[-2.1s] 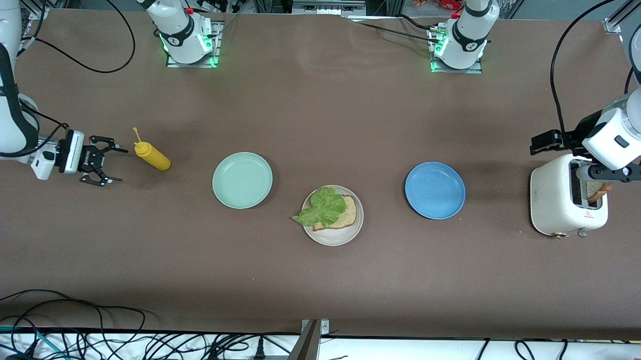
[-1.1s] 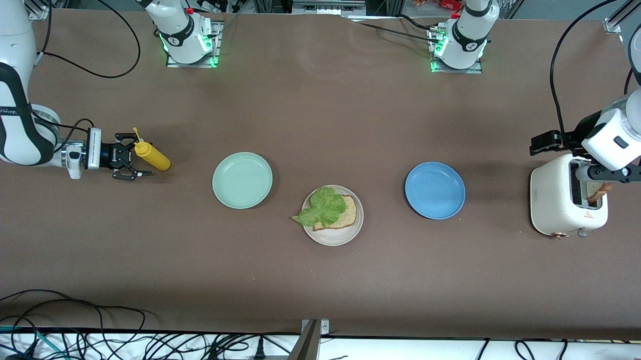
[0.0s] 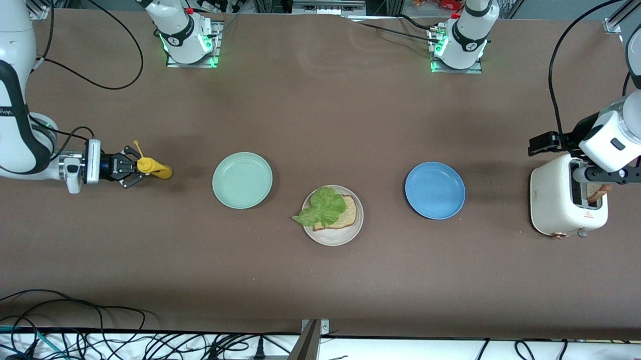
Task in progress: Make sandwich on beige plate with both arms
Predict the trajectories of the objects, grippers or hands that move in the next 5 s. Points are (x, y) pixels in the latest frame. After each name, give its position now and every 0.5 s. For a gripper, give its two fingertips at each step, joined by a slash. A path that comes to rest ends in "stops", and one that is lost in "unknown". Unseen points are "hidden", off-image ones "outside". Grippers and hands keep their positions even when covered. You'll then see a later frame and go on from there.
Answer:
yellow mustard bottle: (153, 167) (154, 184) (186, 198) (215, 192) (236, 190) (258, 190) (273, 184) (272, 182) (259, 186) (232, 193) (211, 200)
robot's left gripper: (531, 151)/(569, 153) (531, 151)/(569, 153) (530, 152)/(569, 153) (530, 152)/(569, 153) (530, 152)/(569, 153) (530, 152)/(568, 153) (530, 152)/(568, 153) (530, 152)/(568, 153) (529, 152)/(568, 153) (531, 153)/(570, 154) (553, 165)/(591, 166)
robot's right gripper: (159, 170)/(159, 167) (160, 186)/(160, 185) (182, 199)/(183, 197) (216, 198)/(216, 197) (236, 196)/(236, 195) (259, 196)/(260, 195) (274, 190)/(274, 189) (271, 189)/(271, 188) (256, 192)/(256, 192) (229, 201)/(230, 200) (215, 202)/(216, 201)

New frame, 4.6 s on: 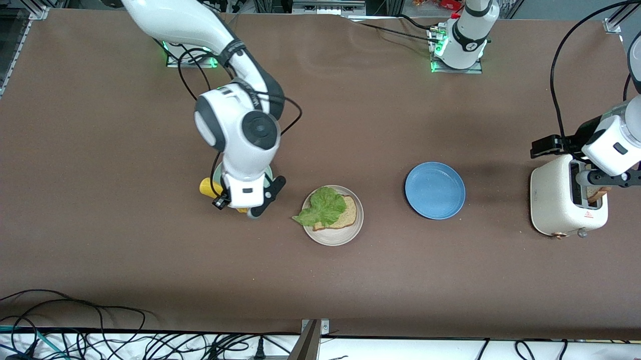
yellow mustard bottle: (223, 195) (206, 203) (190, 200) (174, 185) (175, 183) (175, 184) (176, 184) (178, 185) (179, 185) stops
slice of toast: (596, 187) (596, 187) (596, 185) (597, 181) (598, 182) (598, 182) (578, 182) (548, 181) (518, 181) (428, 175) (375, 178)
robot's left gripper: (533, 154)/(572, 155) (567, 170)/(604, 172) (578, 177)/(614, 182) (596, 176)/(631, 182) (587, 178)/(618, 183) (596, 179)/(605, 181) (604, 182)/(608, 183) (616, 180)/(619, 181) (532, 177)/(535, 178) (430, 174)/(432, 174) (379, 179)/(380, 179)
robot's right gripper: (226, 201)/(227, 200) (208, 204)/(209, 203) (187, 198)/(188, 198) (179, 187)/(179, 186) (181, 183)/(181, 182) (182, 183)/(182, 182) (182, 185)/(181, 184) (185, 186)/(185, 185) stops

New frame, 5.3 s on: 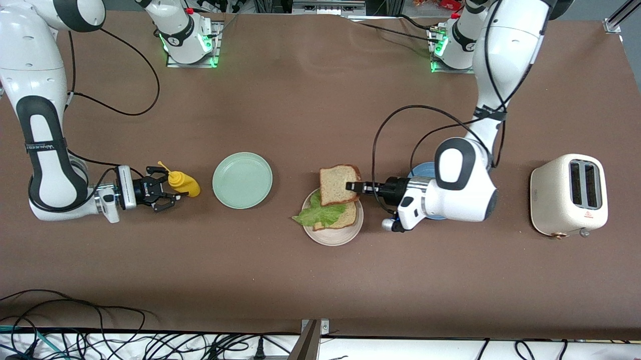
slice of toast: (340, 185) (328, 196) (326, 199) (335, 199) (337, 202) stops
robot's left gripper: (346, 185)/(348, 185) (334, 195)/(336, 195) (331, 197)/(336, 197) (333, 201)/(350, 201) (340, 214)/(358, 213) (343, 219)/(361, 217) (358, 229)/(376, 226) (392, 227)/(414, 227) (431, 215)/(458, 219) (470, 207)/(500, 210) (499, 182)/(532, 186)
robot's right gripper: (188, 192)/(185, 176) (160, 195)/(155, 169) (133, 199)/(131, 171) (108, 194)/(109, 165) (87, 186)/(100, 158) (78, 174)/(104, 153) (92, 150)/(128, 144) (70, 130)/(109, 128) (48, 122)/(84, 123) stops

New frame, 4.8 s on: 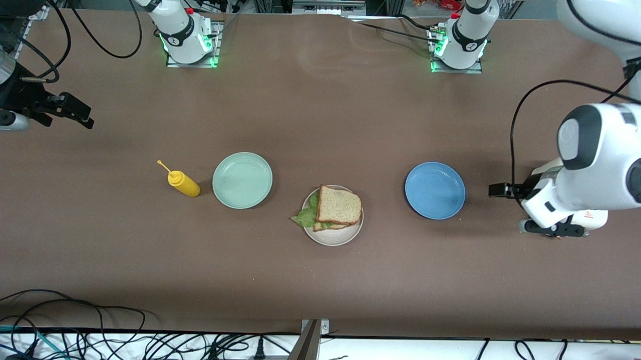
robot's left gripper: (491, 192)/(523, 196) (514, 170)/(550, 174) (529, 150)/(568, 154) (545, 129)/(587, 132) (544, 126)/(584, 127) (547, 117)/(588, 119) (538, 119)/(577, 120) (538, 120)/(577, 121) stops

